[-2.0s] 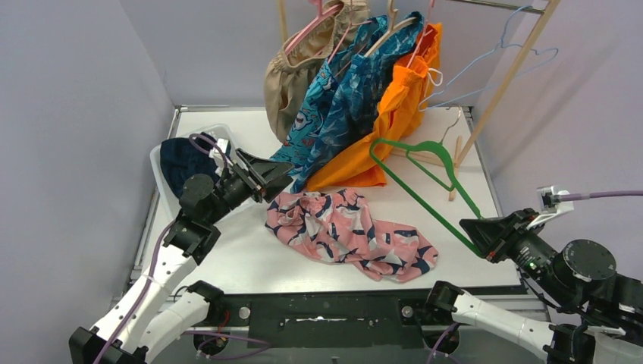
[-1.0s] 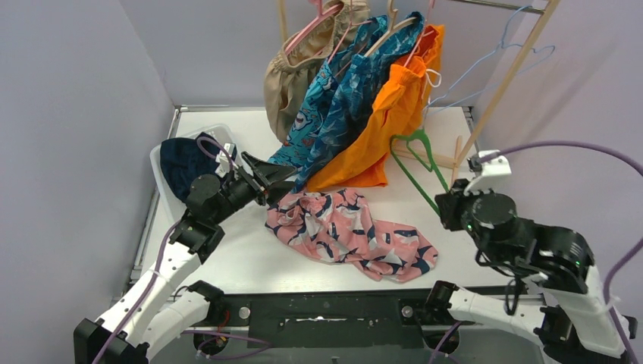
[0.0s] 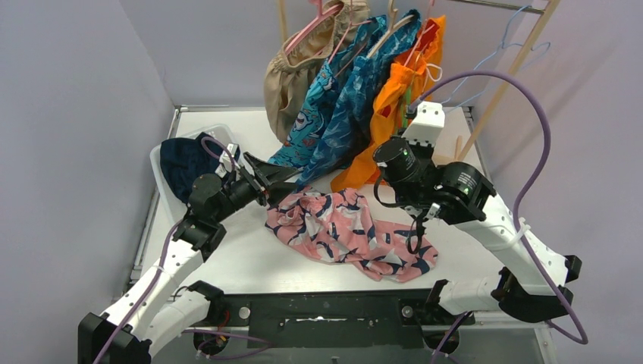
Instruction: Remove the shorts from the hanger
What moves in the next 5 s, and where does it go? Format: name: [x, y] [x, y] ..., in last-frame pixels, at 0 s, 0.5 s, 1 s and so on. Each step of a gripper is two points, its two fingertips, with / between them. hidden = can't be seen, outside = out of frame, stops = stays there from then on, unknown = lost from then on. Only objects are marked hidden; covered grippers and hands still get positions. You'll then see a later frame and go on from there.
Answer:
green hanger: [405, 123] [419, 123] [433, 123] [438, 113] [436, 119] [439, 111] [455, 92] [466, 82] [469, 76] [463, 72] [460, 73]
robot's left gripper: [296, 183]/[297, 170] [298, 185]/[299, 172] [298, 185]/[299, 172] [298, 185]/[299, 172] [298, 185]/[299, 172] [299, 184]/[300, 171] [299, 184]/[301, 171] [300, 184]/[301, 171] [300, 184]/[301, 171] [300, 185]/[302, 173] [300, 197]/[310, 187]
robot's right gripper: [401, 150]/[401, 150] [411, 160]/[412, 160] [431, 149]/[432, 149] [431, 138]/[432, 138] [426, 154]/[427, 154] [435, 136]/[436, 136] [441, 117]/[442, 117] [448, 113]/[449, 113] [454, 104]/[455, 104] [429, 107]/[460, 115] [418, 147]/[451, 149]

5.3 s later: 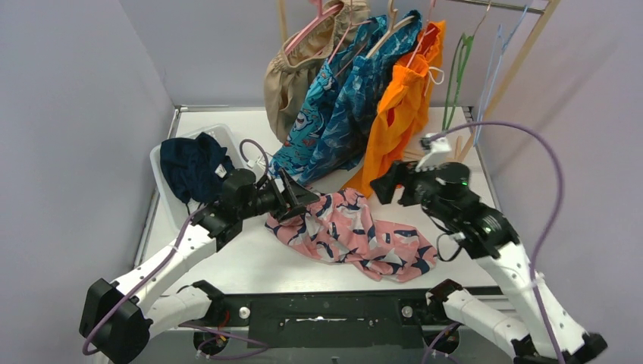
pink patterned shorts: [350, 235] [350, 235] [347, 239] [342, 246] [340, 248] [339, 249] [340, 251] [342, 254] [343, 257] [332, 252] [320, 246]
robot's left gripper: [306, 207]/[317, 198] [303, 208]/[315, 198] [306, 217]/[318, 205] [301, 230]/[314, 214] [303, 229]/[319, 216] [302, 228]/[321, 216] [308, 229]/[332, 222] [319, 236]/[336, 235] [315, 235]/[315, 235] [292, 198]/[292, 198] [307, 234]/[323, 244]
robot's right gripper: [372, 183]/[396, 180] [354, 204]/[384, 199] [358, 223]/[359, 223] [329, 271]/[329, 271] [322, 271]/[335, 262] [362, 222]/[380, 226] [366, 222]/[385, 227] [367, 221]/[387, 226] [367, 221]/[387, 225] [364, 214]/[384, 218] [369, 214]/[390, 220]

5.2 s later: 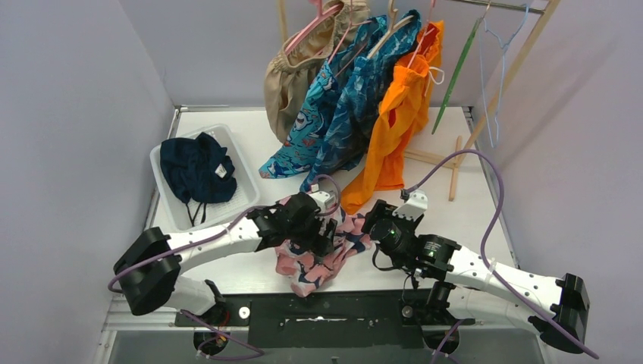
pink patterned shorts: [315, 244] [314, 244] [300, 210] [243, 157] [202, 158] [197, 163] [203, 171] [206, 175] [206, 176] [207, 181] [202, 181]
robot's left gripper: [312, 238]/[331, 249] [310, 246]/[311, 247] [277, 195]/[278, 195] [215, 137]/[216, 136] [171, 144]/[172, 144] [181, 157]/[182, 157] [203, 177]/[204, 177] [183, 168]/[198, 158] [190, 158]/[203, 149] [198, 168]/[214, 155] [215, 163]/[235, 152]
robot's right gripper: [370, 215]/[391, 221] [372, 216]/[393, 223] [372, 216]/[395, 223] [372, 215]/[395, 222] [369, 209]/[393, 215] [358, 209]/[382, 209] [349, 212]/[373, 208] [341, 216]/[366, 210] [333, 214]/[357, 204] [346, 151]/[378, 150] [385, 120]/[419, 126]

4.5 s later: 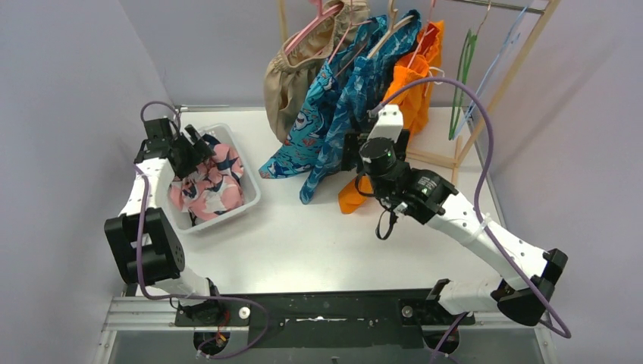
robot's left gripper: [197, 166]/[214, 153] [216, 164]/[236, 154] [246, 184]/[265, 181] [245, 190]/[265, 189] stops
robot's right gripper: [348, 149]/[380, 148] [386, 119]/[420, 126] [400, 86]/[431, 96] [400, 77]/[425, 88] [396, 75]/[423, 84] [392, 78]/[417, 85] [404, 74]/[422, 79] [413, 76]/[415, 76] [415, 73]/[417, 74] stops

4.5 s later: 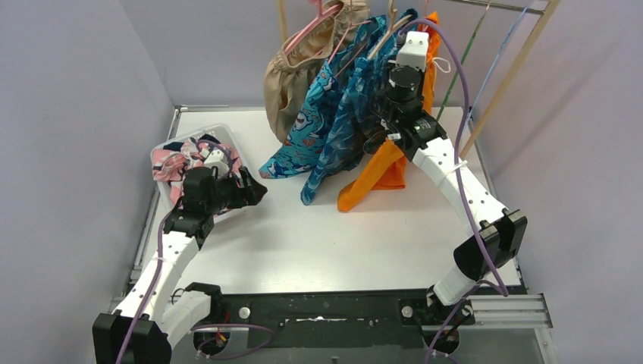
green hanger: [458, 71] [459, 71] [460, 70] [459, 72] [459, 75] [459, 78] [459, 83] [460, 88] [456, 86] [452, 97] [453, 96]
orange shorts: [400, 117] [403, 118] [406, 119] [409, 117] [413, 112] [416, 106] [417, 104] [417, 104] [416, 103] [414, 101] [403, 130]
thin pink hanger: [425, 38] [426, 38] [427, 37] [428, 36] [427, 35] [427, 33] [424, 34] [422, 35] [420, 35] [417, 35] [414, 66]
wooden clothes rack: [432, 80] [432, 80] [432, 80] [432, 81] [433, 83] [433, 86] [433, 87] [433, 90] [431, 91] stops
robot's right gripper: [415, 70]/[417, 71] [415, 71]/[417, 71] [417, 68]/[419, 68] [414, 71]/[416, 71] [419, 67]/[422, 67] [419, 69]/[421, 69] [420, 69]/[422, 69] [418, 70]/[420, 71] [417, 70]/[419, 70] [415, 69]/[417, 69] [389, 93]/[392, 93]

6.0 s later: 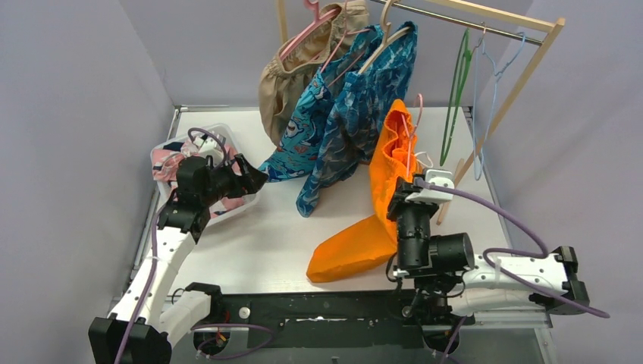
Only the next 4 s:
green hanger: [457, 86] [457, 97] [459, 100] [461, 103] [460, 94] [462, 100] [461, 94] stops
orange shorts: [379, 203] [377, 211] [366, 216] [355, 221] [351, 212] [354, 226] stops
thin pink hanger: [408, 143] [381, 156] [348, 170] [316, 184] [310, 163] [315, 174] [317, 179] [319, 184] [321, 186]
robot's left gripper: [247, 178]/[266, 176] [251, 176]/[269, 174] [252, 175]/[269, 172] [255, 174]/[272, 174] [252, 168]/[269, 168] [264, 180]/[279, 180] [271, 189]/[283, 188] [279, 184]/[279, 184] [260, 172]/[260, 172]
robot's right gripper: [402, 177]/[405, 177] [375, 184]/[377, 184] [361, 195]/[363, 194] [338, 198]/[339, 197] [340, 184]/[341, 182] [346, 192]/[347, 190] [344, 197]/[345, 196] [345, 198]/[346, 197] [352, 199]/[353, 197]

